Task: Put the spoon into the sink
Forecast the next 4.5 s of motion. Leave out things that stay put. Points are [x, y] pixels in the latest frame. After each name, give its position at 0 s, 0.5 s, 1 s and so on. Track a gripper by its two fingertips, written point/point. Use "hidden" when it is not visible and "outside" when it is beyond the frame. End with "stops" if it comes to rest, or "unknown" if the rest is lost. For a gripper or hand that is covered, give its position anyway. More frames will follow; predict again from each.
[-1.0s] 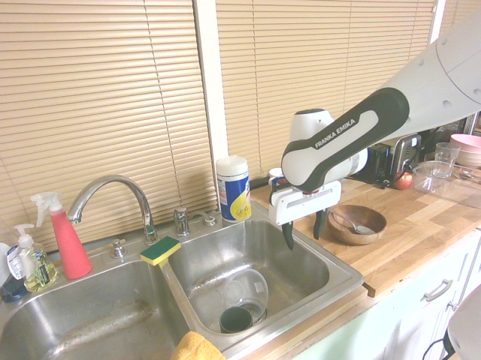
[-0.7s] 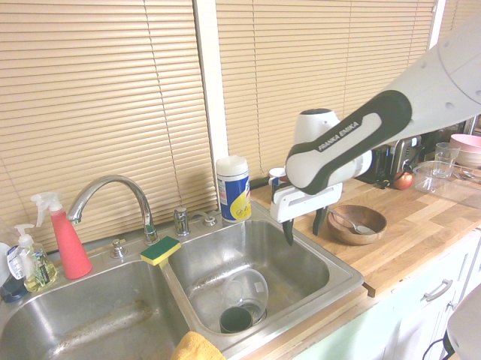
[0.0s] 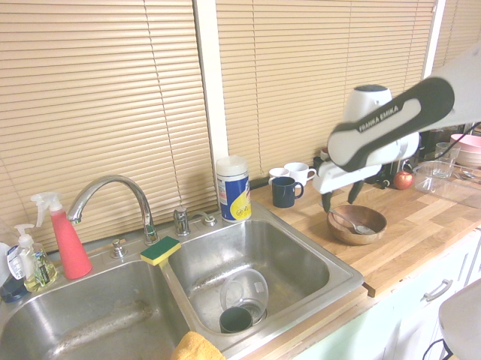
metal spoon: [354, 224] [354, 224] [354, 224] [353, 224] [351, 224] [351, 216] [330, 220] [291, 242] [287, 280] [293, 297]
robot gripper: [328, 213]/[350, 203] [335, 225]/[354, 213] [337, 228]/[357, 218] [340, 225]/[353, 218] [342, 222]/[349, 219] [343, 212]/[347, 210] [322, 216]/[326, 214] [282, 239]/[286, 236] [279, 278]/[283, 275] [286, 296]/[289, 293]

